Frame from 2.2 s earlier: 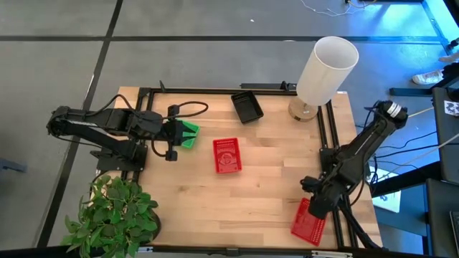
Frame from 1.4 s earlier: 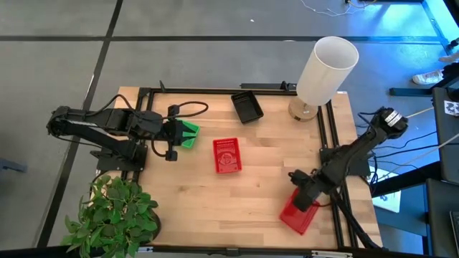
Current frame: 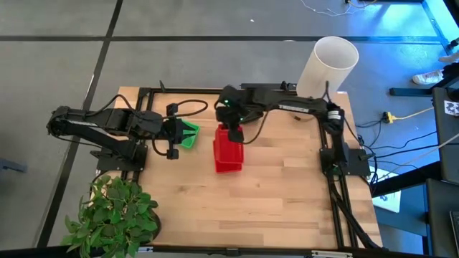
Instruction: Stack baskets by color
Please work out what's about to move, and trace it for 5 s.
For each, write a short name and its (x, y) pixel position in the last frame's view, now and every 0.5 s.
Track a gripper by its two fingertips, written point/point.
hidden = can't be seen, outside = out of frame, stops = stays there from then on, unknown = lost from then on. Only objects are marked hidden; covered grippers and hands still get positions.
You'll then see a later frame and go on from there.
red plastic basket: (229, 144) (230, 148) (227, 152) (227, 153) (228, 154) stops
robot's left gripper: (196, 130)/(196, 134) (195, 130)/(196, 134) (195, 130)/(195, 134) (195, 130)/(195, 134) (195, 130)/(195, 134) (195, 130)/(195, 134) (195, 130)/(195, 134) (189, 120)/(190, 123) (188, 124)/(189, 124) (188, 130)/(188, 130) (191, 122)/(191, 122)
robot's right gripper: (222, 129)/(222, 129) (222, 135)/(222, 134) (222, 141)/(221, 136) (218, 136)/(218, 131) (222, 137)/(222, 136) (220, 130)/(220, 130) (224, 138)/(224, 138) (224, 126)/(224, 126) (236, 101)/(236, 101) (250, 92)/(250, 92) (251, 92)/(251, 92)

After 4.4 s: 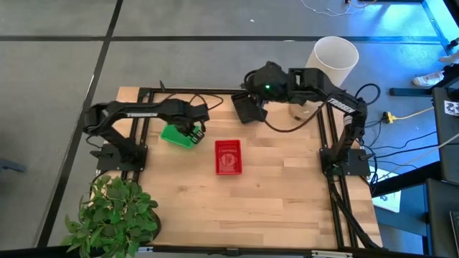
green plastic basket: (180, 133) (186, 128) (193, 123) (201, 122) stops
robot's left gripper: (188, 130)/(188, 130) (189, 124)/(189, 124) (207, 119)/(207, 119) (216, 123)/(216, 124) (209, 118)/(209, 118) (180, 117)/(180, 117) (155, 115)/(155, 115) (136, 115)/(136, 115) (133, 117)/(133, 117) (134, 117)/(134, 117) (155, 123)/(155, 123)
robot's right gripper: (249, 92)/(249, 92) (251, 92)/(251, 92) (252, 93)/(252, 93) (253, 93)/(253, 93) (264, 97)/(264, 97) (296, 105)/(296, 105) (297, 120)/(297, 120) (303, 124)/(303, 124) (307, 125)/(307, 125) (313, 128)/(313, 128) (300, 137)/(300, 137)

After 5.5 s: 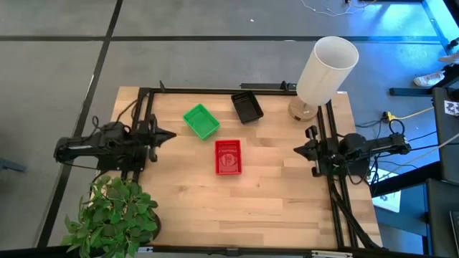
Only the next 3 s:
robot's left gripper: (176, 135)/(176, 135) (182, 145)/(182, 145) (182, 148)/(182, 148) stops

